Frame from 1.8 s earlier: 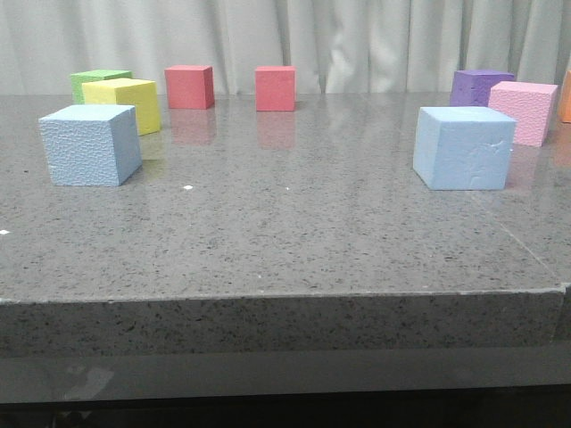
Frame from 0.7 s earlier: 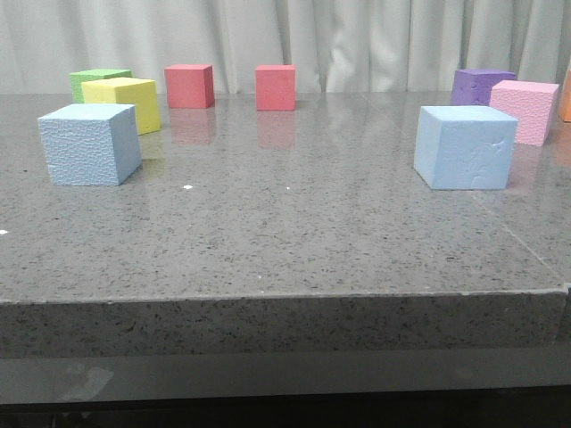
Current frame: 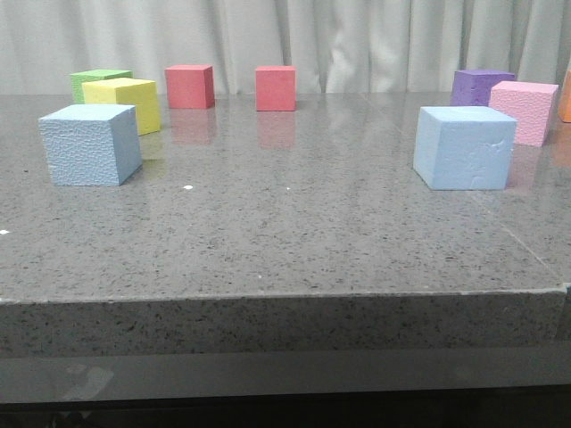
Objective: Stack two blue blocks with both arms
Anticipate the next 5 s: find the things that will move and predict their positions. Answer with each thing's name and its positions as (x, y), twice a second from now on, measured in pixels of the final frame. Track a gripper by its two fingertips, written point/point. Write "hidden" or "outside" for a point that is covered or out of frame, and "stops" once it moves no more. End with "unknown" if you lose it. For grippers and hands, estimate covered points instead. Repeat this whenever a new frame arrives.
smooth light blue block: (464, 147) (464, 147) (464, 147) (464, 147) (464, 147) (464, 147) (464, 147) (450, 129) (374, 116) (323, 124) (308, 138)
robot's right gripper: outside outside outside outside outside (428, 40)/(502, 47) (408, 107)/(476, 111) (411, 120)/(469, 123) (302, 66)/(359, 74) (263, 97)/(318, 100) (253, 93)/(317, 99)

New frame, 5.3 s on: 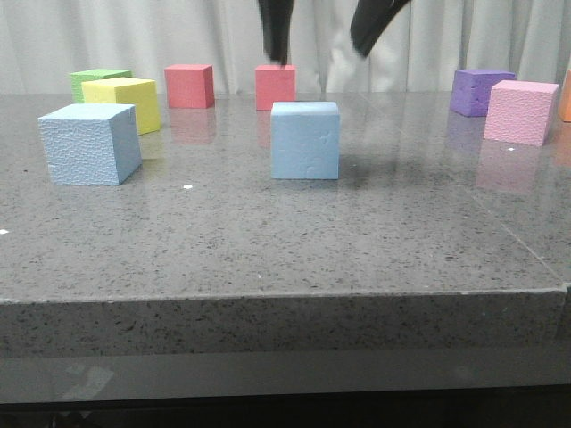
textured light blue block: (91, 144) (91, 144) (91, 144) (91, 144) (91, 144) (91, 144) (91, 144) (90, 144) (87, 139) (114, 87) (236, 7)
robot's left gripper: outside outside outside outside outside outside (47, 28)/(119, 30) (70, 100)/(137, 102) (81, 101)/(129, 101) (117, 54)/(156, 51) outside
robot's right gripper: (264, 27)/(333, 33) outside outside outside stops

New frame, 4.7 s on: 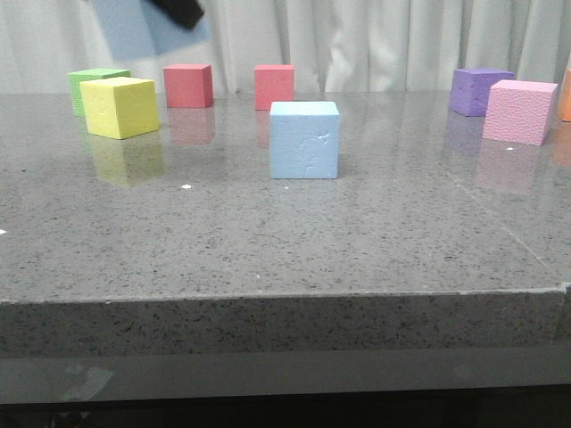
textured light blue block: (149, 19) (288, 0) (304, 44) (304, 55) (304, 66) (304, 73) stops
robot's left gripper: outside outside outside/(321, 1) (321, 12)/(321, 36) (323, 8)/(323, 38) outside/(340, 16) outside outside outside outside outside

